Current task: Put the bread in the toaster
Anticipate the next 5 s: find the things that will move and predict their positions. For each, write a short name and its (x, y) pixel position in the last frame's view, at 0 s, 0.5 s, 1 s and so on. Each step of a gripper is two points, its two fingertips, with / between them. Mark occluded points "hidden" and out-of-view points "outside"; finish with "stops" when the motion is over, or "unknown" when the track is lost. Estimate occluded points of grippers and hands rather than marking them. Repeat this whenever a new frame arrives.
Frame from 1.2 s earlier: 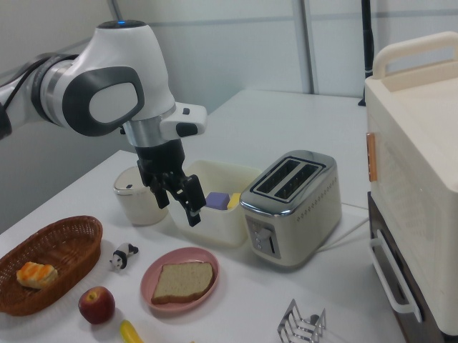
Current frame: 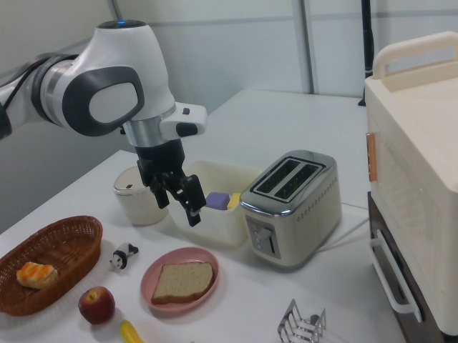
gripper: (195, 223)/(167, 207) (196, 224)/(168, 208) (223, 238)/(195, 219) (266, 259)/(228, 242) (308, 292)/(266, 276) (317, 314)/(284, 303) (313, 298)/(290, 292) (283, 214)/(263, 209) (269, 189)/(253, 184) (269, 194)/(246, 186) (232, 204)/(203, 192)

